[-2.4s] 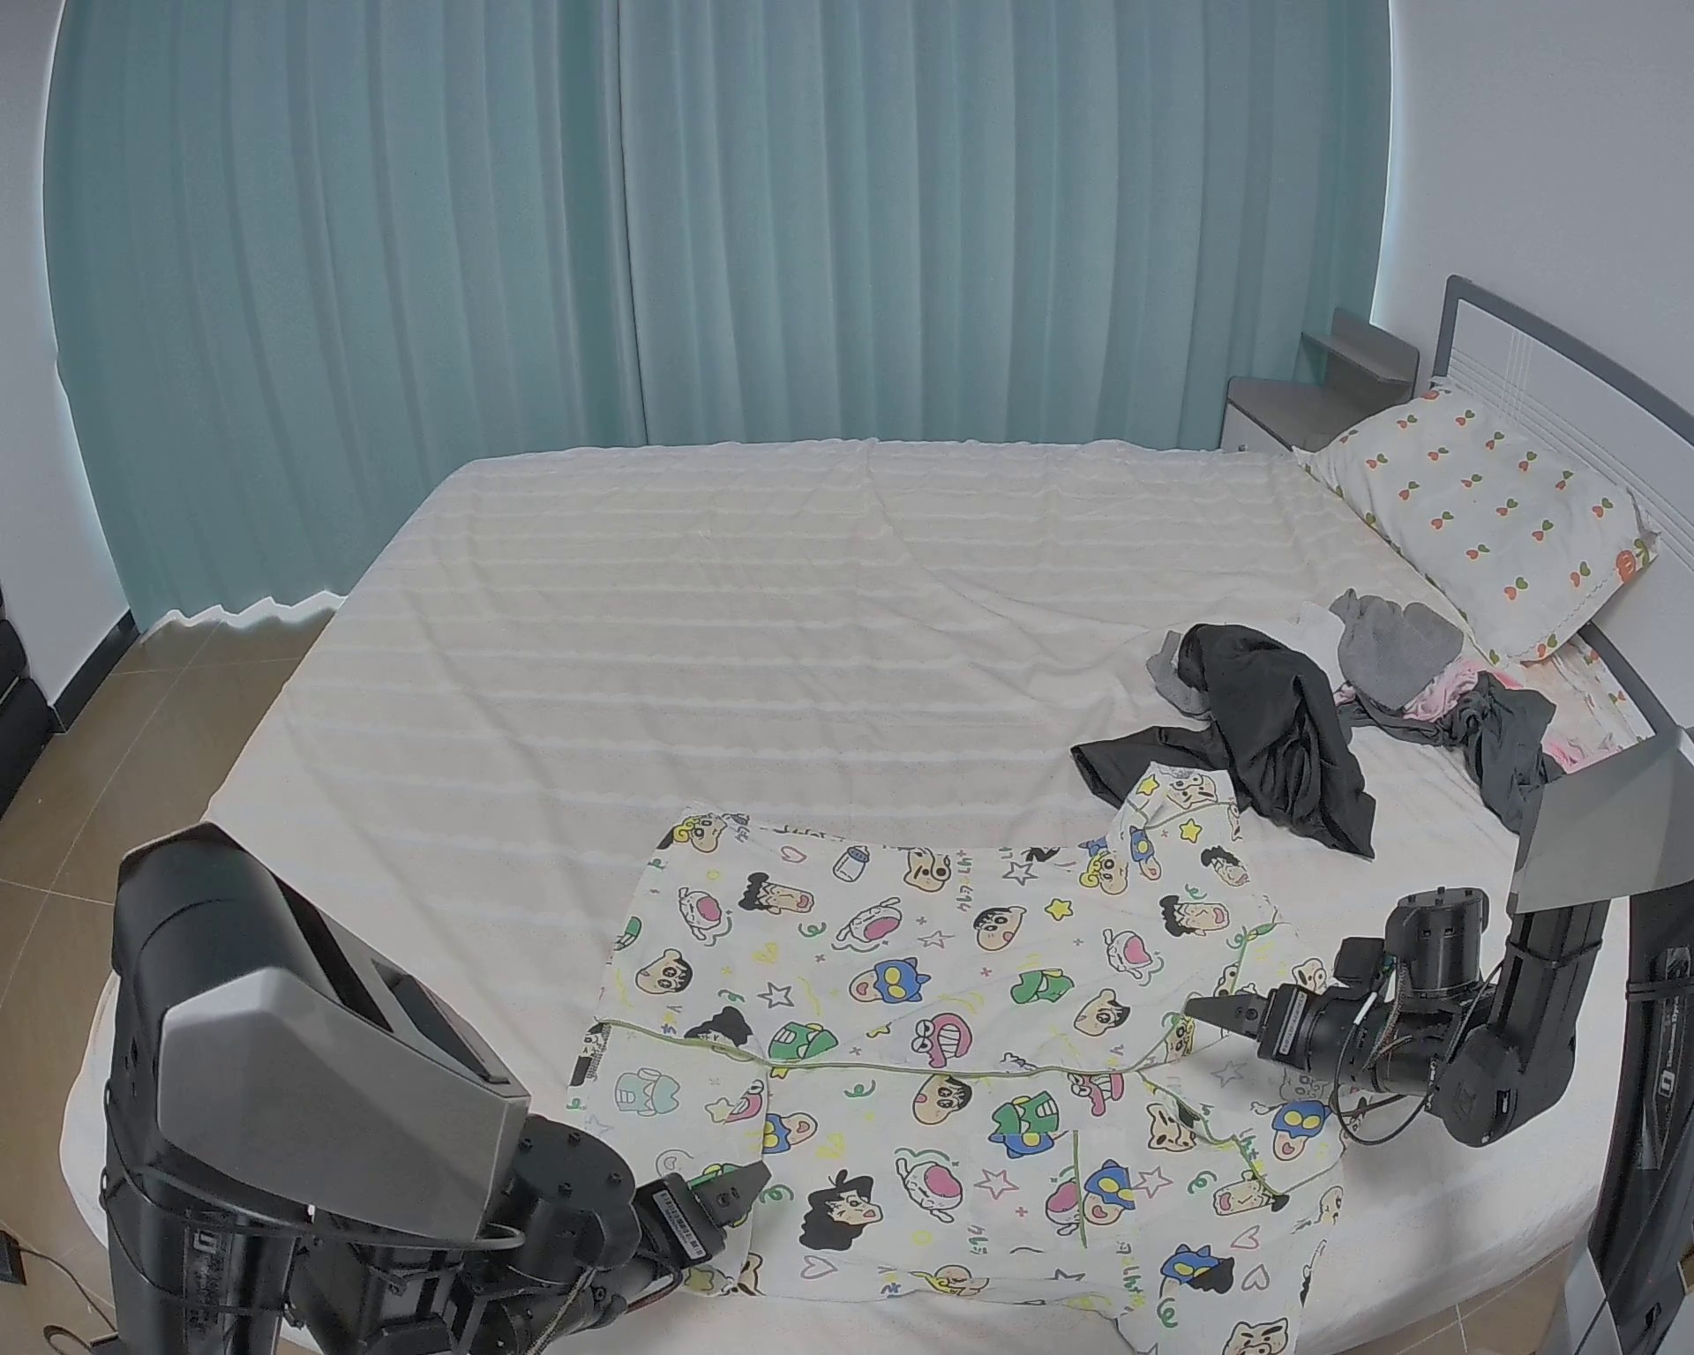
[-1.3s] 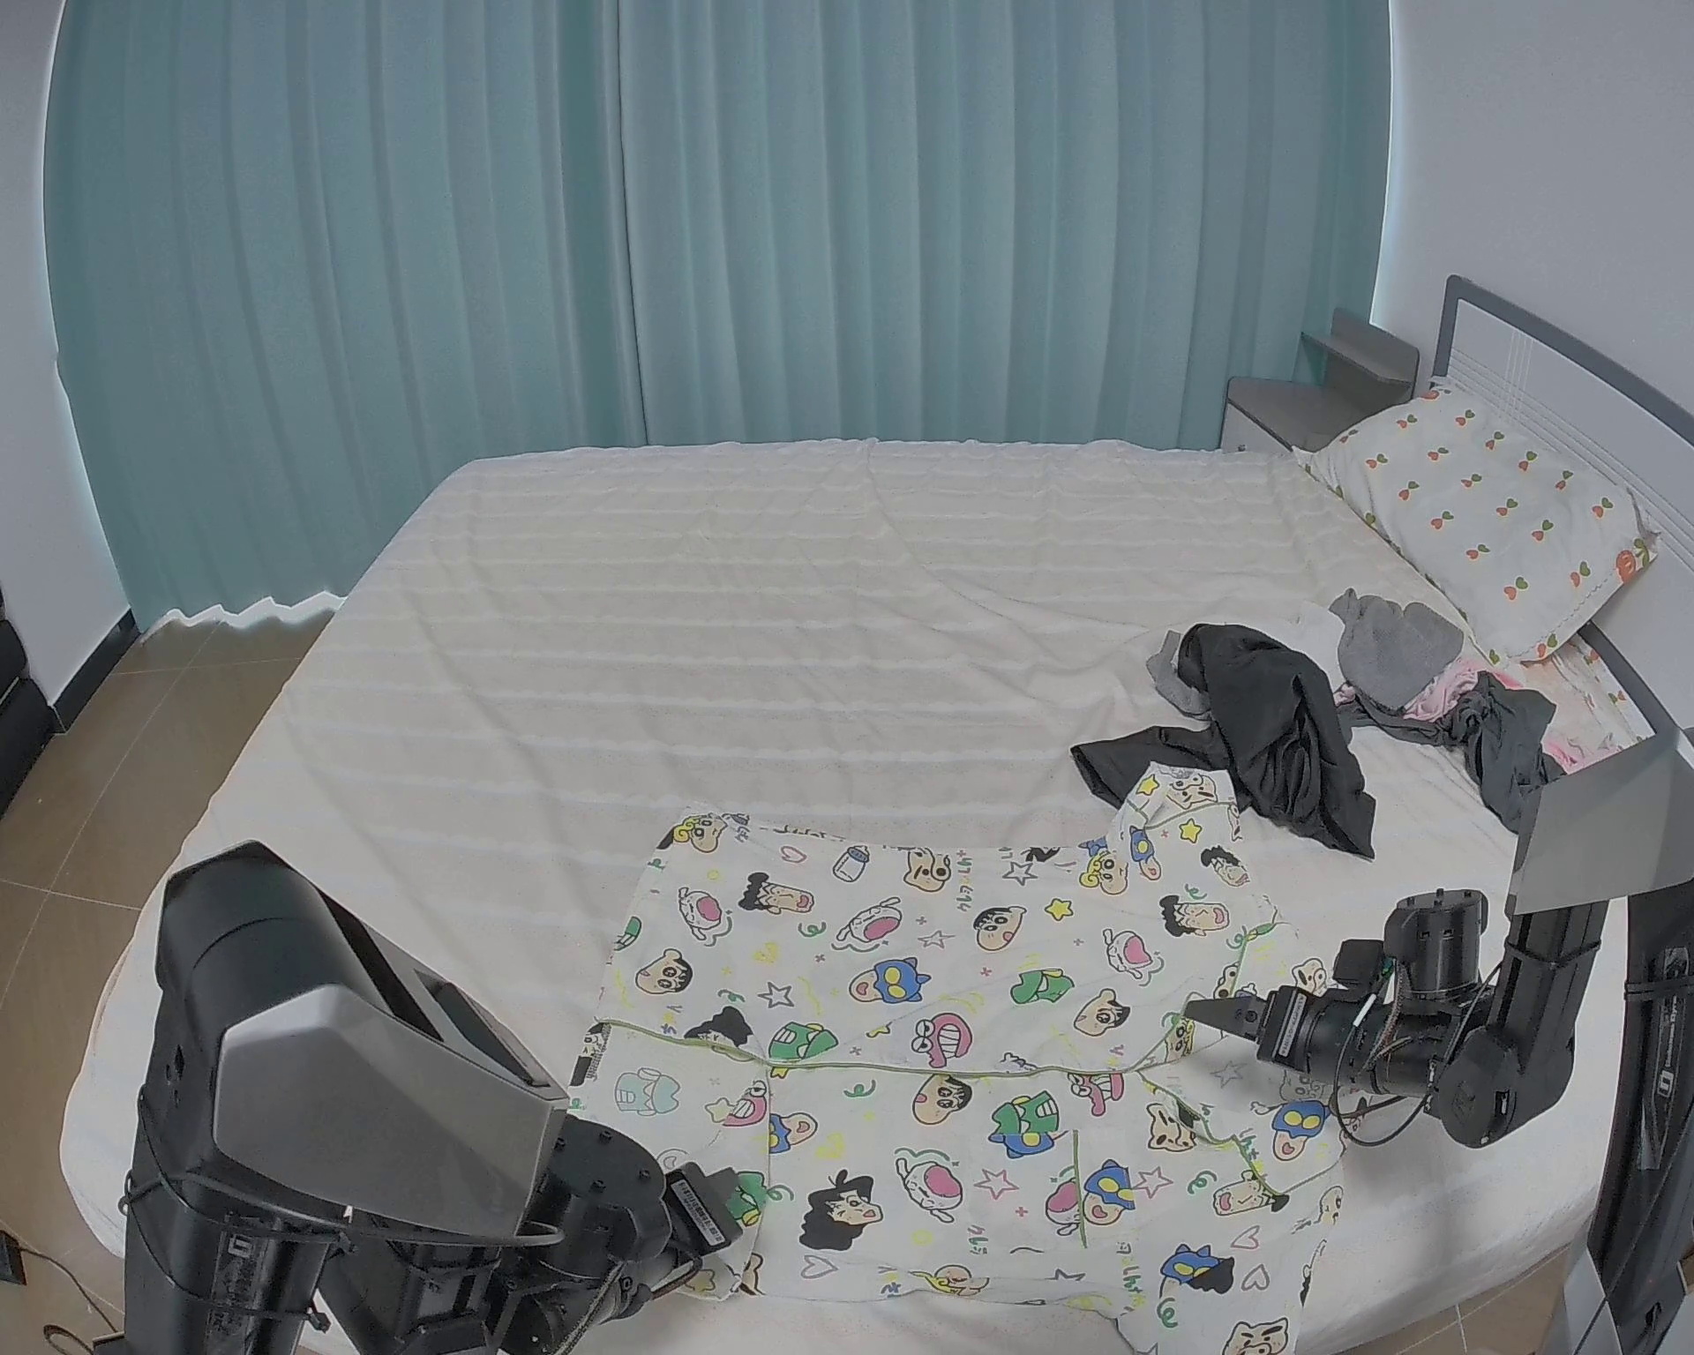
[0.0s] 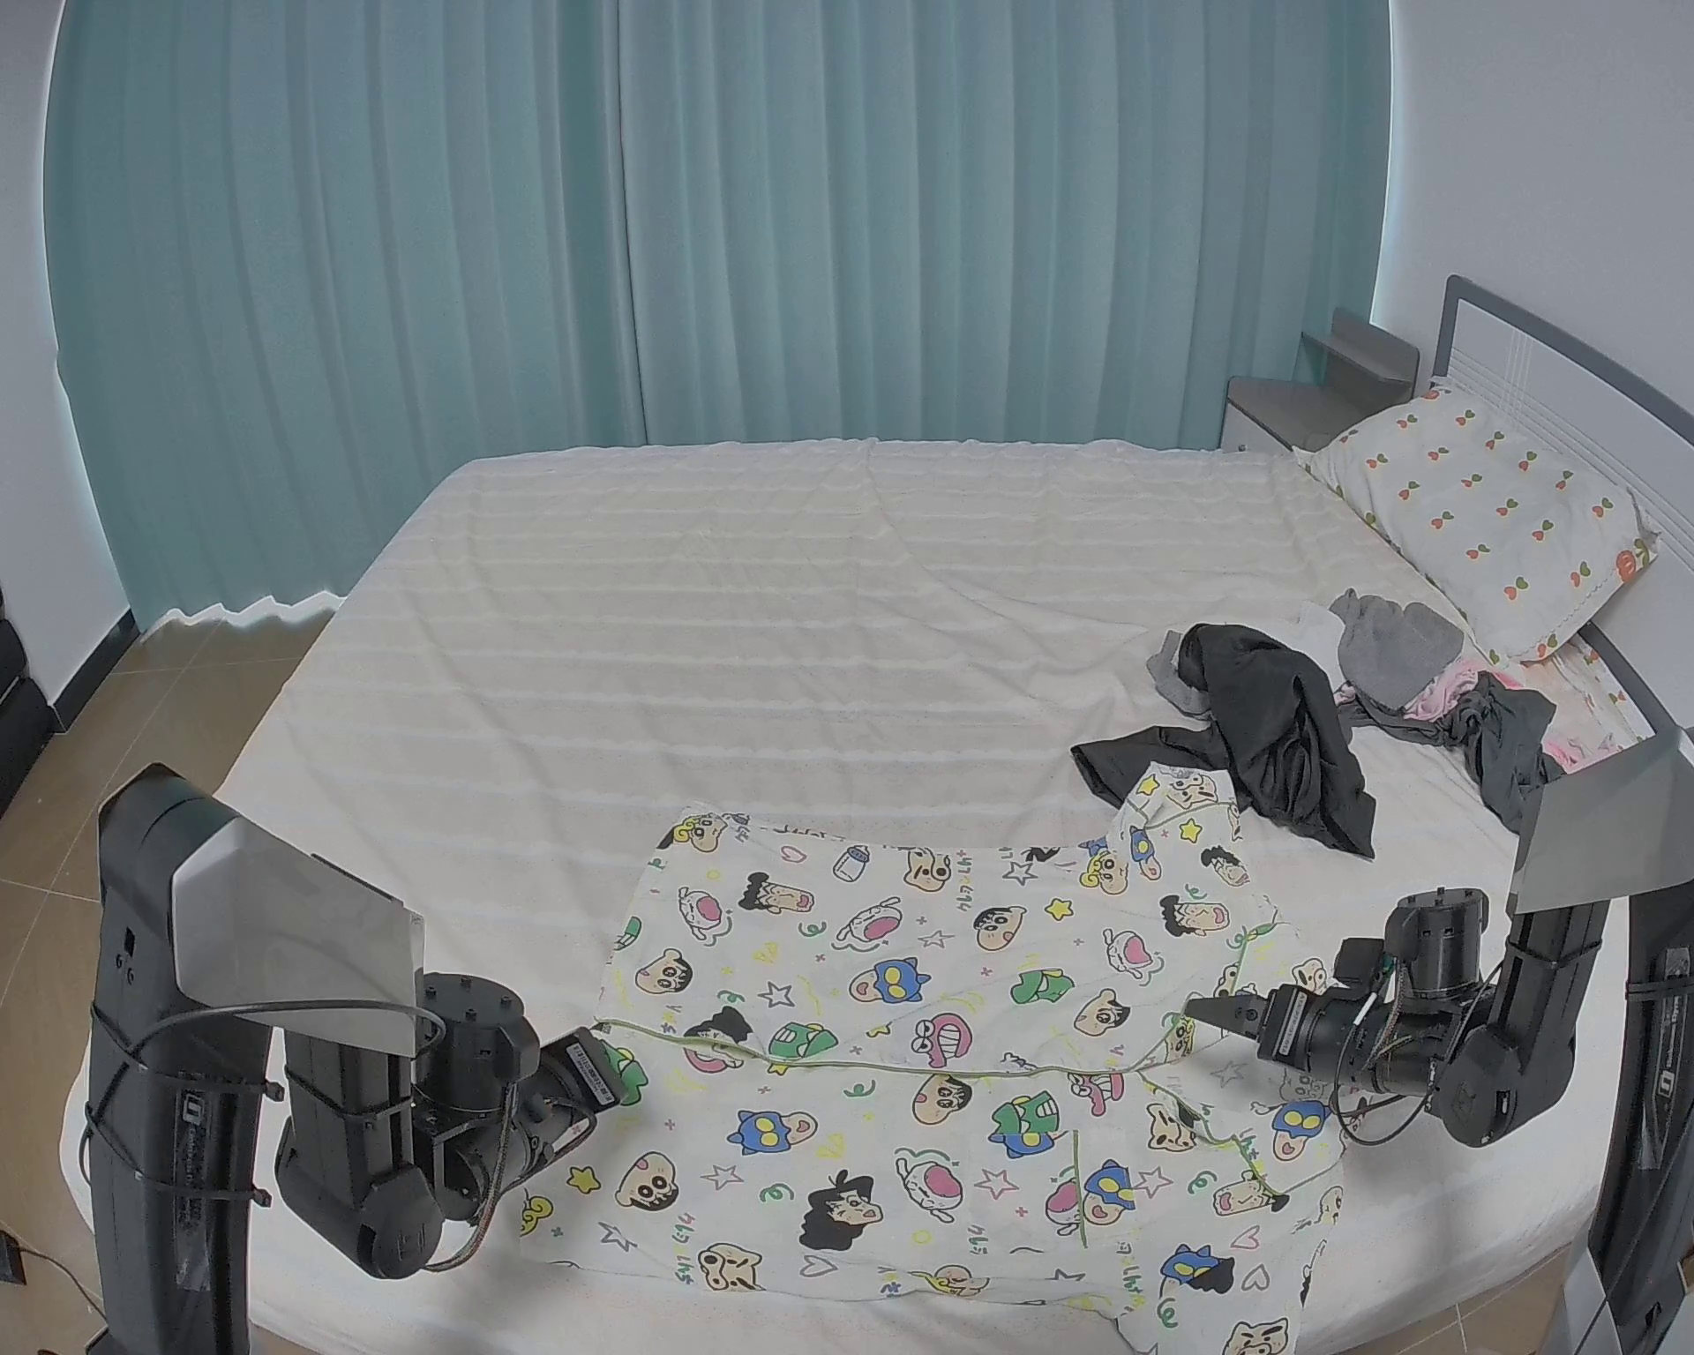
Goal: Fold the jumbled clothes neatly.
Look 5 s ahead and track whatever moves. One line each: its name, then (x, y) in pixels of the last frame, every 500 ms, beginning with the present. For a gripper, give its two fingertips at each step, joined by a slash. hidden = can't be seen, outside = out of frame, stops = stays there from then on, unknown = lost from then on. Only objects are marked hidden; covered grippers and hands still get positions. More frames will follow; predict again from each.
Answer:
white cartoon-print pajama shirt: (956, 1067) (956, 1067) (956, 1067) (956, 1056) (960, 1025) (964, 994) (969, 963) stops
robot's left gripper: (586, 1051)/(590, 1050) (531, 1081)/(611, 1042) (492, 1067)/(560, 991) (530, 1101)/(589, 1014) (546, 1146)/(620, 1070) (544, 1099)/(642, 1079) (545, 1081)/(642, 1075) (594, 1093)/(605, 1093) (563, 1129)/(568, 1130) (533, 1125)/(538, 1126) (533, 1135)/(537, 1135)
robot's right gripper: (1191, 1005)/(1262, 1034) (1195, 994)/(1265, 1024) (1234, 993)/(1303, 1026) (1243, 1029)/(1306, 1069) (1258, 1057)/(1324, 1090) (1242, 1073)/(1310, 1103) (1233, 1082)/(1303, 1110) (1228, 1095)/(1299, 1122) (1225, 1128)/(1301, 1147) (1222, 1163)/(1303, 1164) (1185, 1192)/(1263, 1182)

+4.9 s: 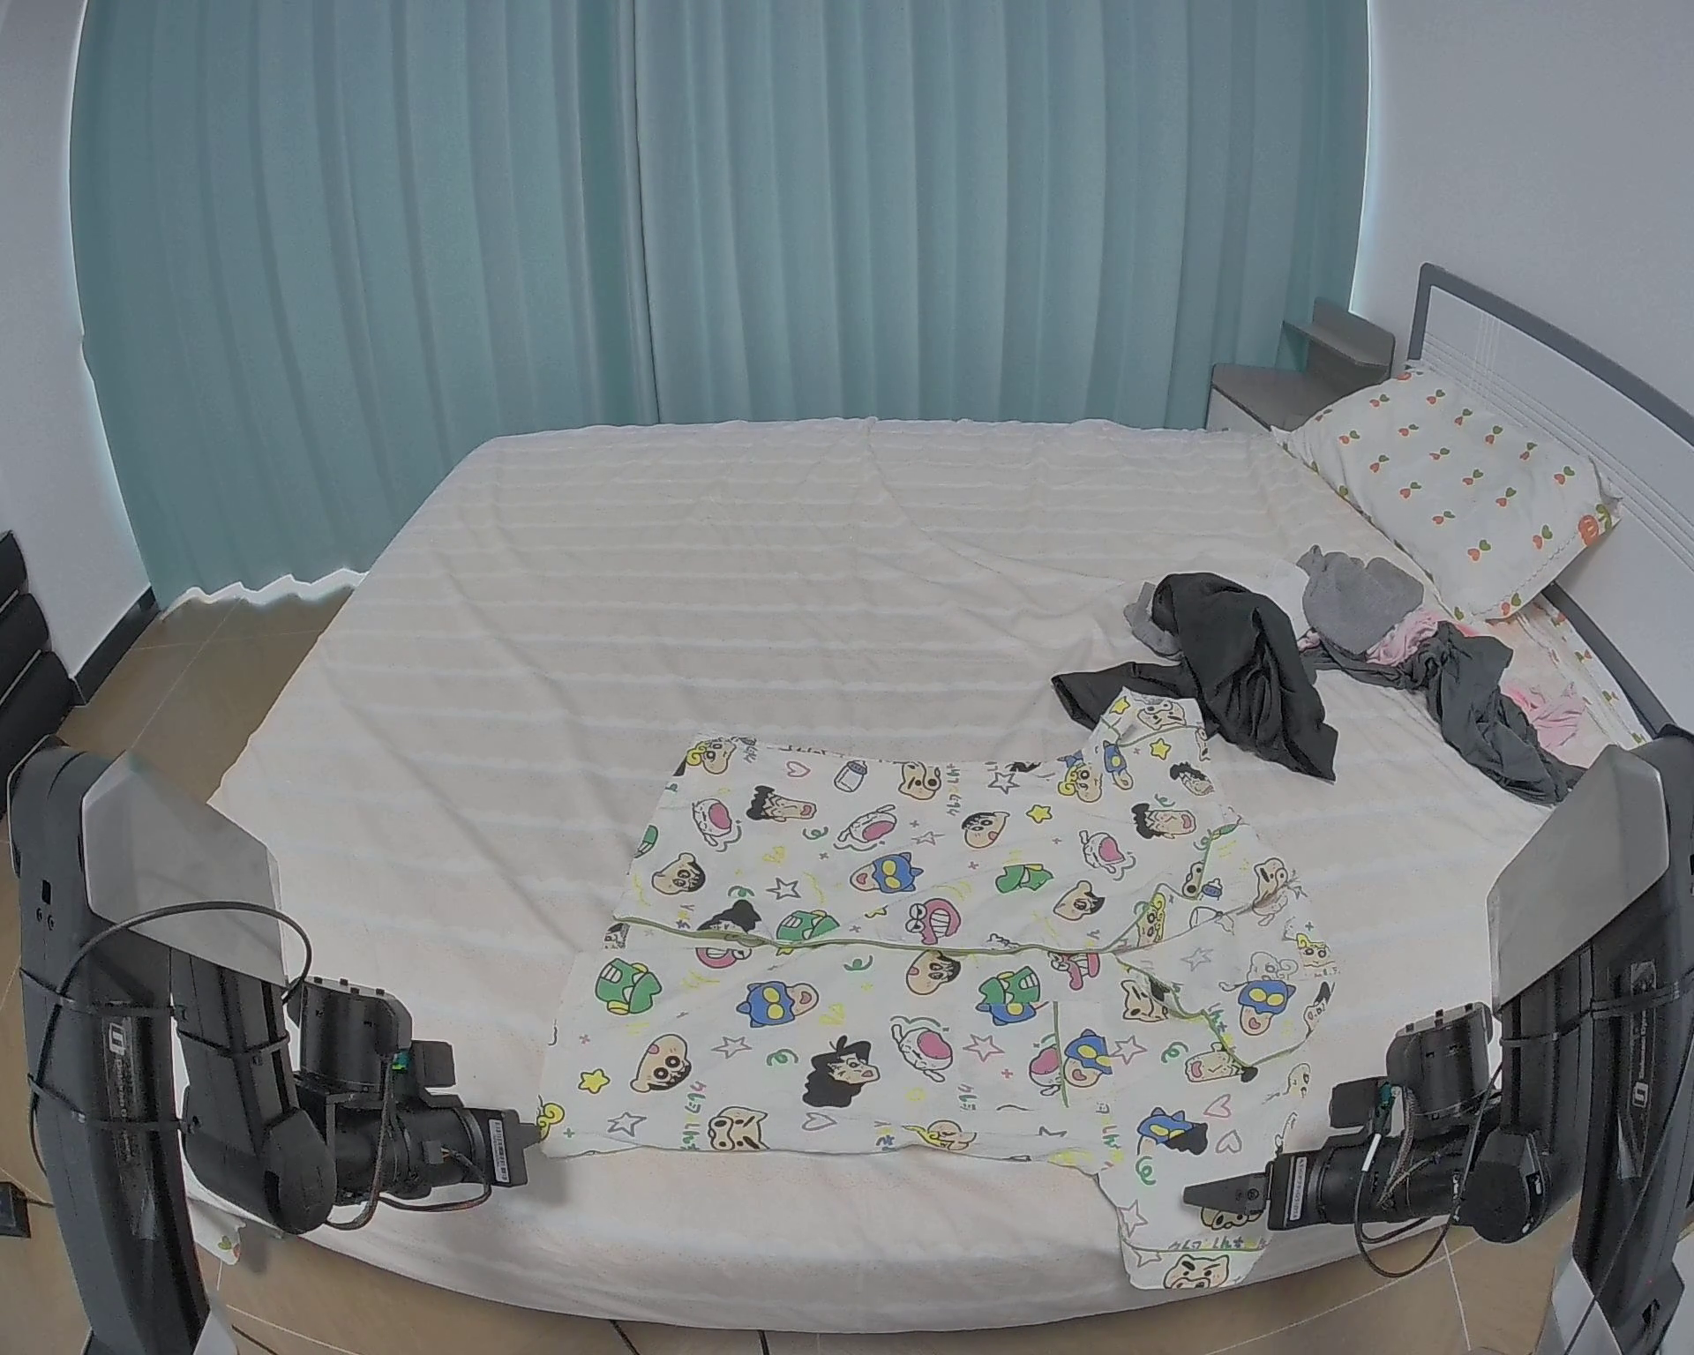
robot's left gripper: (532, 1134)/(537, 1135) (534, 1134)/(538, 1134) (536, 1160)/(540, 1160) (549, 1175)/(554, 1174) (573, 1173)/(577, 1173) (576, 1176)/(581, 1175) (576, 1165)/(580, 1165) (592, 1120)/(598, 1119) (535, 1107)/(638, 1105) (566, 1108)/(675, 1114) (613, 1115)/(628, 1116)
robot's right gripper: (1187, 1194)/(1271, 1185) (1226, 1197)/(1230, 1196) (1252, 1227)/(1256, 1226) (1266, 1207)/(1275, 1205) (1192, 1198)/(1281, 1169) (1141, 1223)/(1230, 1202) (1204, 1208)/(1208, 1207) (1212, 1195)/(1217, 1195) stops

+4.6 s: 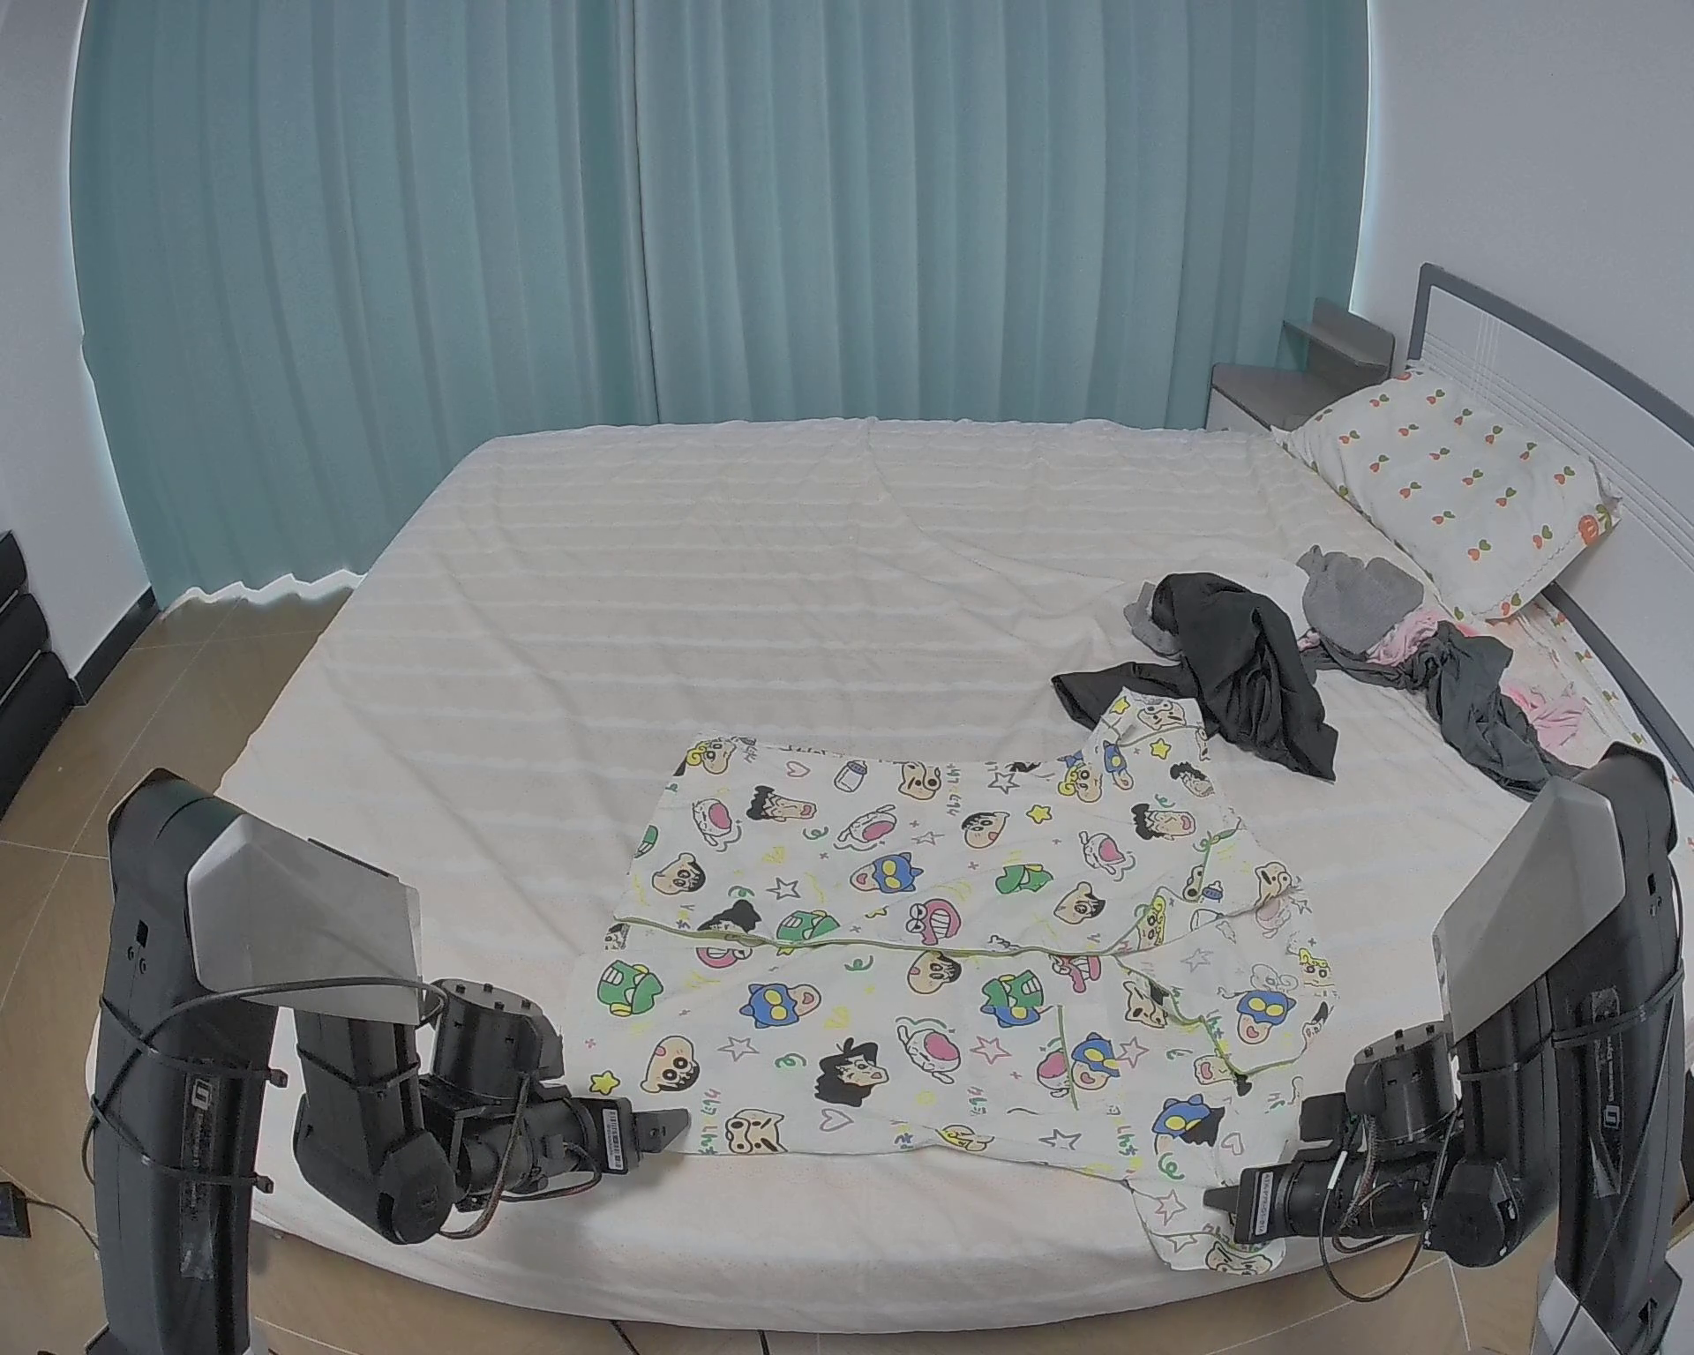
white cartoon-print pajama shirt: (966, 969) (966, 969) (971, 983) (977, 998) (979, 1000) (979, 1000) (979, 1000) (980, 1000) (983, 1002) (985, 1003) (985, 977)
robot's left gripper: (571, 1112)/(681, 1119) (616, 1113)/(622, 1113) (606, 1128)/(611, 1128) (590, 1175)/(596, 1176) (591, 1175)/(598, 1176) (552, 1170)/(657, 1178) (576, 1152)/(692, 1166) (638, 1155)/(654, 1157) (635, 1160)/(639, 1161) (616, 1183)/(621, 1183) (642, 1107)/(647, 1107)
robot's right gripper: (1211, 1196)/(1215, 1195) (1213, 1203)/(1218, 1202) (1230, 1231)/(1235, 1229) (1249, 1258)/(1253, 1256) (1253, 1256)/(1257, 1254) (1252, 1255)/(1256, 1253) (1251, 1255)/(1256, 1254) (1252, 1255)/(1256, 1254) (1259, 1235)/(1264, 1234) (1274, 1257)/(1278, 1255) (1282, 1156)/(1286, 1154)

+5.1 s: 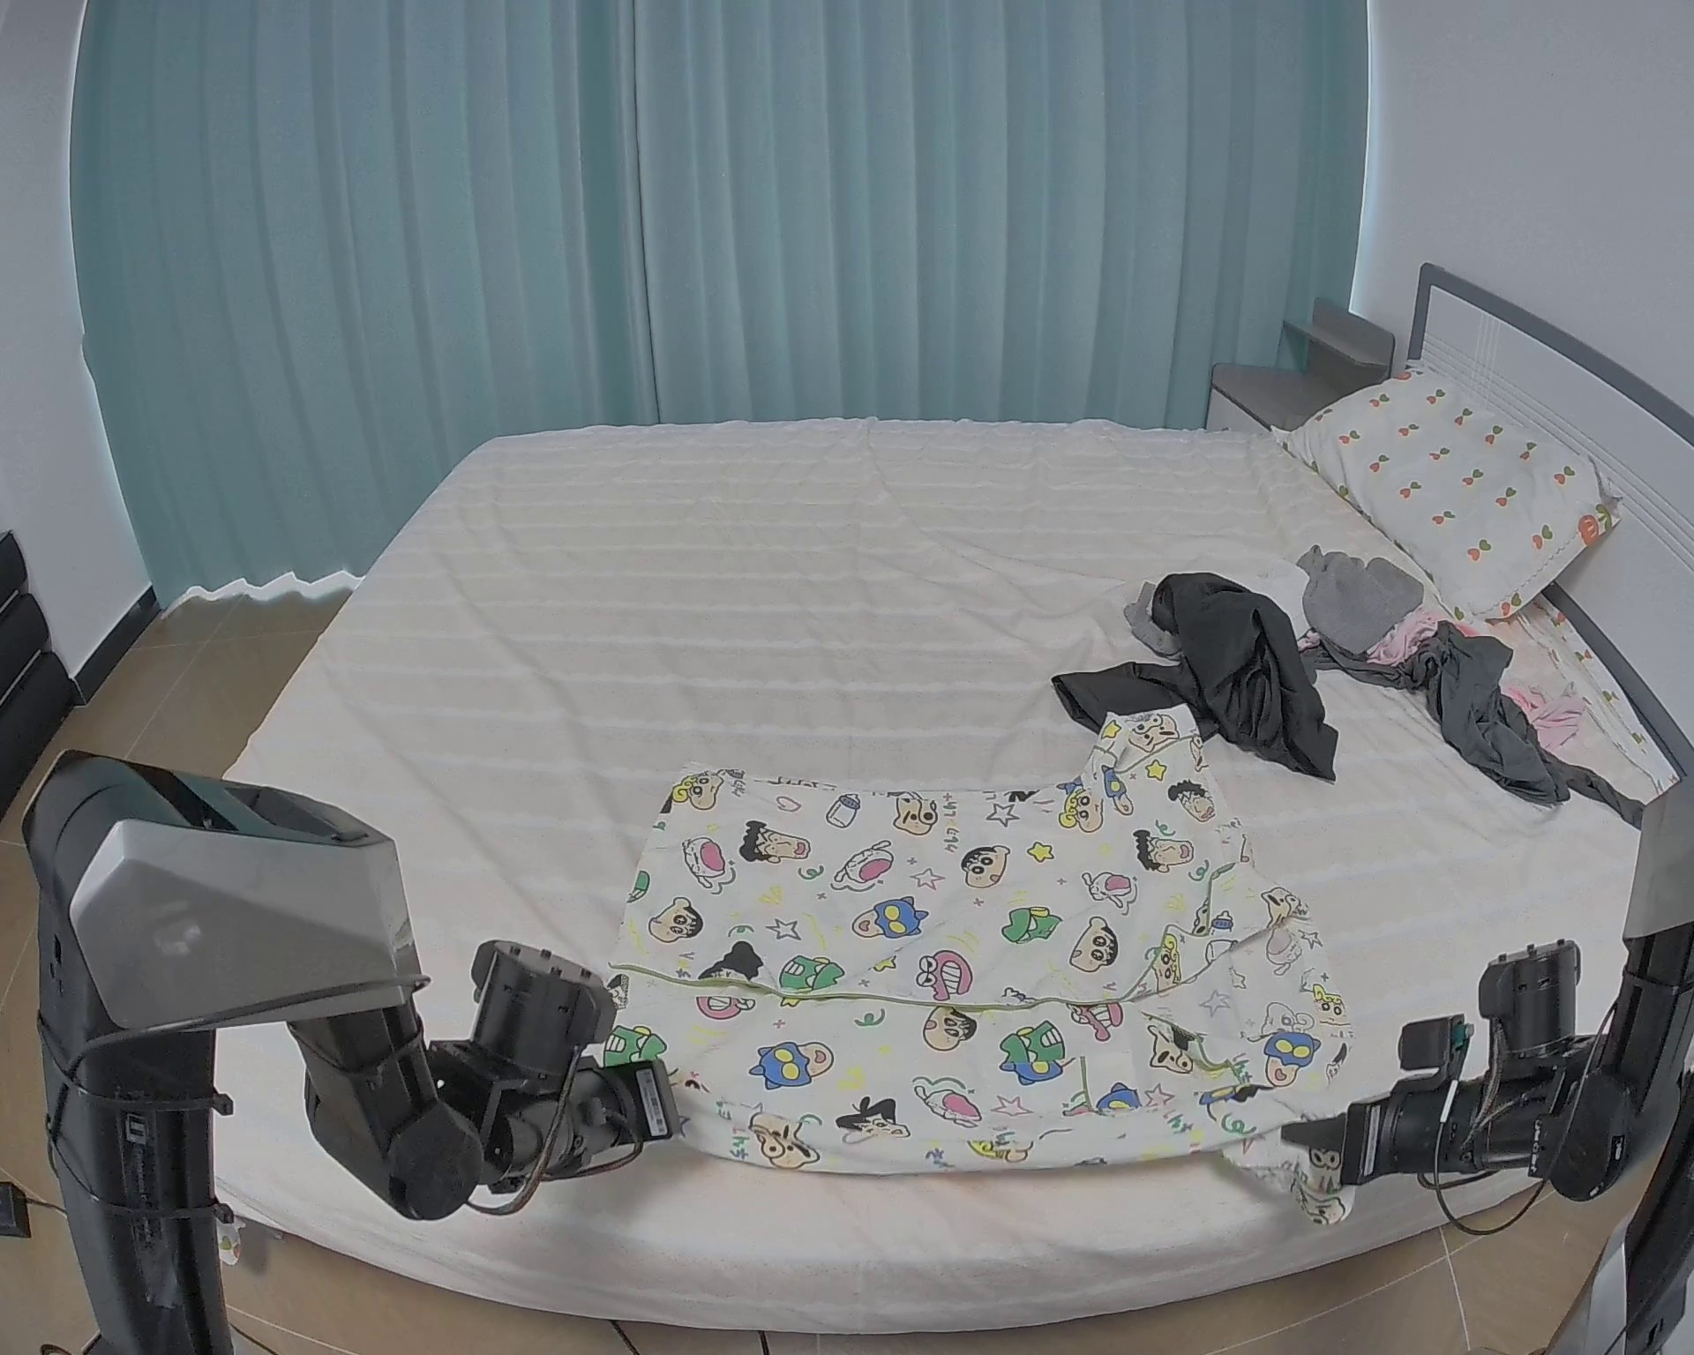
white cartoon-print pajama shirt: (985, 971) (983, 936) stops
robot's left gripper: (650, 1083)/(654, 1083) (667, 949)/(671, 947) (677, 919)/(693, 909) (618, 945)/(687, 857) (588, 927)/(632, 824) (563, 985)/(612, 894) (558, 992)/(603, 901) (570, 1018)/(646, 952) (594, 1001)/(685, 939) (603, 1024)/(702, 975) (593, 997)/(691, 948)
robot's right gripper: (1290, 1114)/(1293, 1114) (1284, 1026)/(1288, 1026) (1245, 986)/(1267, 986) (1253, 943)/(1321, 969) (1302, 898)/(1355, 948) (1302, 884)/(1346, 945) (1296, 893)/(1341, 954) (1290, 894)/(1336, 954) (1307, 828)/(1354, 887) (1301, 930)/(1358, 988) (1285, 983)/(1347, 1037)

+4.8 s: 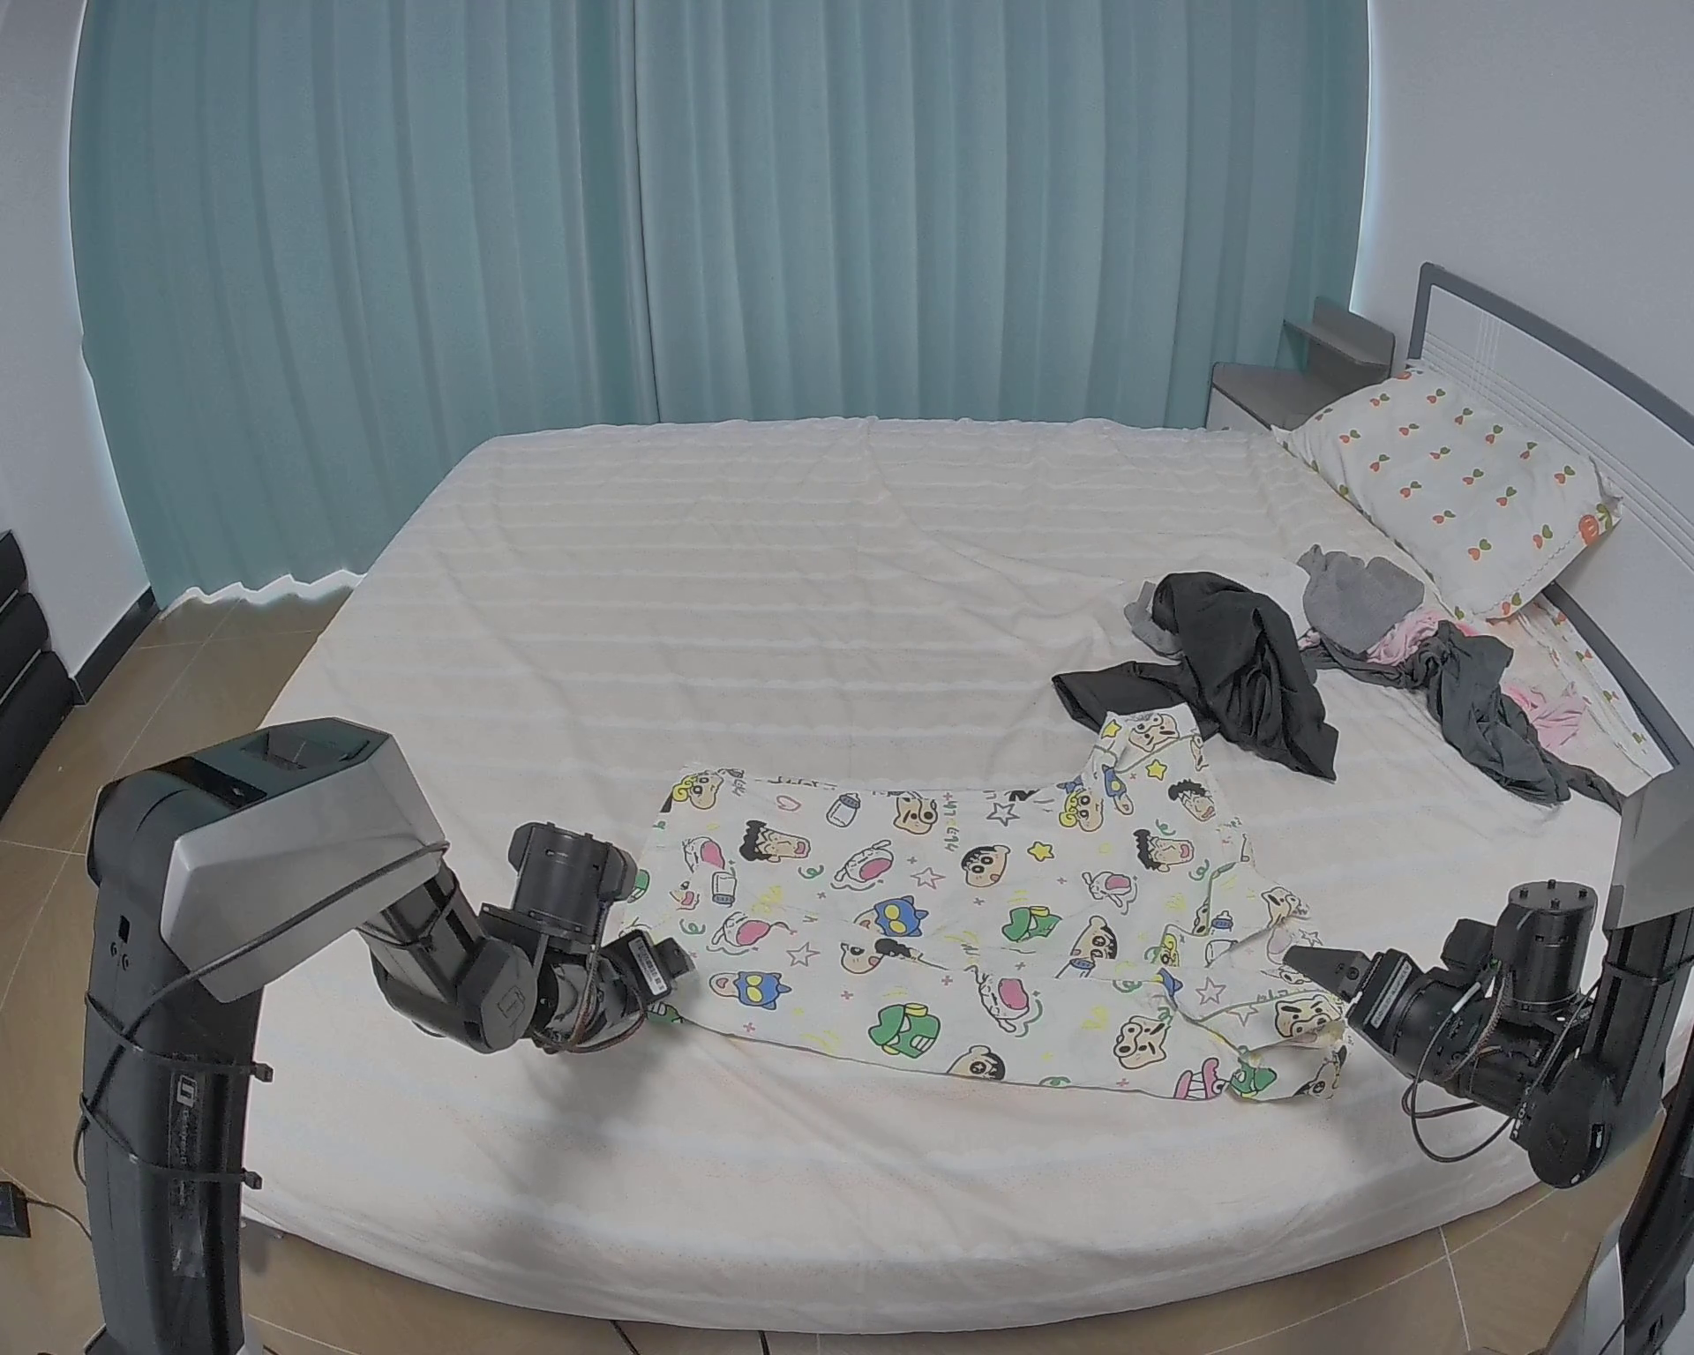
white cartoon-print pajama shirt: (982, 929) (982, 929) (982, 929) (976, 925) (971, 921) (971, 921) (968, 924) (966, 926) (948, 955) (934, 990) (937, 1004)
robot's left gripper: (585, 1014)/(682, 963) (616, 996)/(698, 961) (639, 971)/(644, 969) (619, 964)/(623, 961) (609, 964)/(613, 961) (608, 966)/(613, 963) (605, 980)/(610, 977) (586, 1008)/(591, 1005) (559, 1053)/(564, 1050) (546, 1102)/(552, 1100) (505, 1108)/(598, 1068)
robot's right gripper: (1290, 961)/(1350, 1017) (1278, 1008)/(1345, 1060) (1259, 1076)/(1336, 1122) (1263, 1063)/(1339, 1111) (1243, 1020)/(1318, 1068) (1237, 1017)/(1312, 1066) (1278, 1018)/(1283, 1022) (1296, 1006)/(1300, 1009) (1307, 1032)/(1311, 1035) (1297, 1086)/(1301, 1088) (1262, 1121)/(1324, 1144)

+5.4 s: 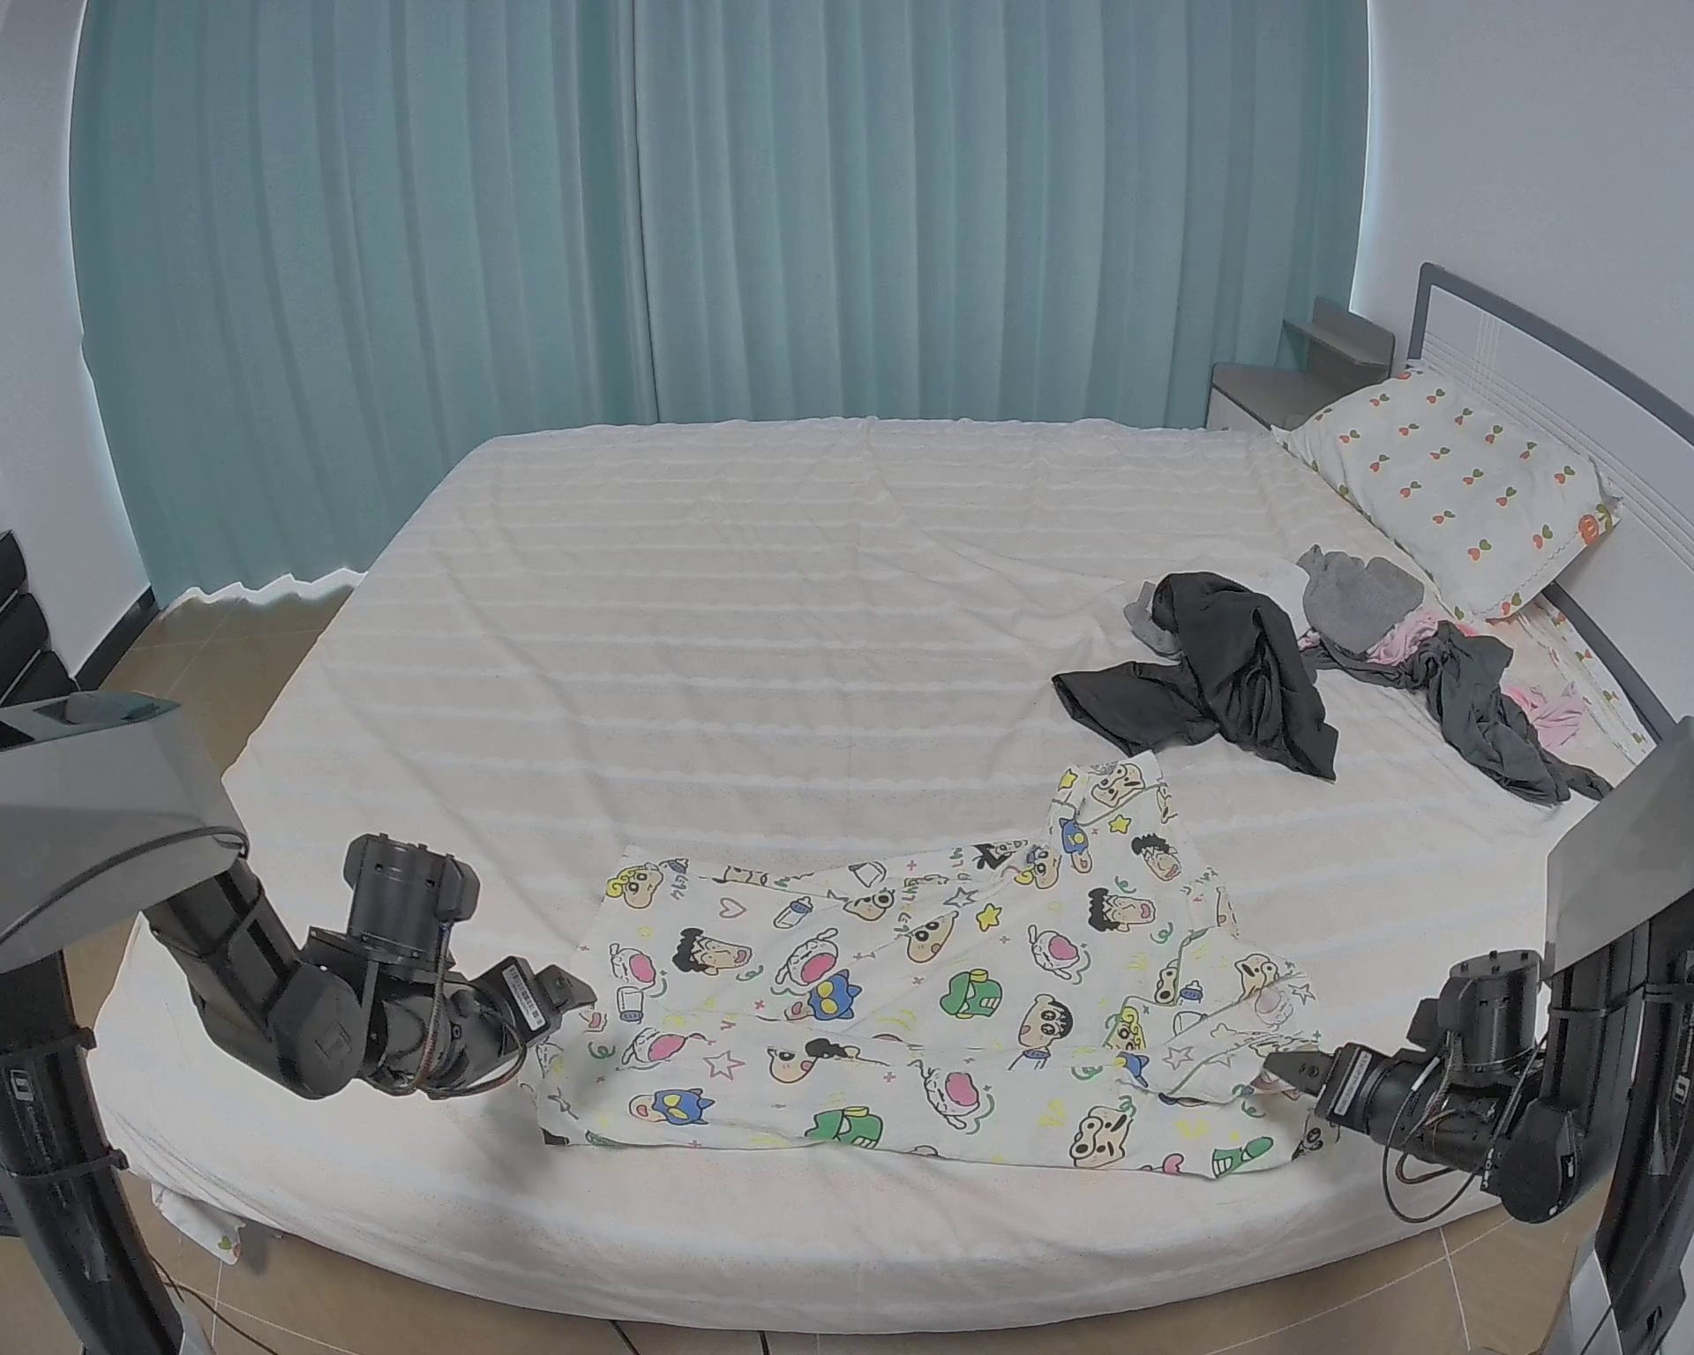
robot's left gripper: (494, 1056)/(590, 994) (531, 985)/(629, 956) (560, 1000)/(654, 1000) (571, 1006)/(663, 1018) (596, 1033)/(675, 1042) (617, 1036)/(621, 1036) (593, 1088)/(597, 1089) (578, 1109)/(582, 1109) (573, 1135)/(577, 1135) stops
robot's right gripper: (1277, 1052)/(1359, 1085) (1307, 969)/(1384, 1000) (1276, 1008)/(1334, 1055) (1255, 1050)/(1318, 1091) (1254, 1062)/(1317, 1103) (1254, 1063)/(1317, 1104) (1252, 1071)/(1316, 1109) (1248, 1072)/(1312, 1110) (1214, 1044)/(1278, 1094) (1216, 1023)/(1264, 1068) (1232, 1052)/(1234, 1054)

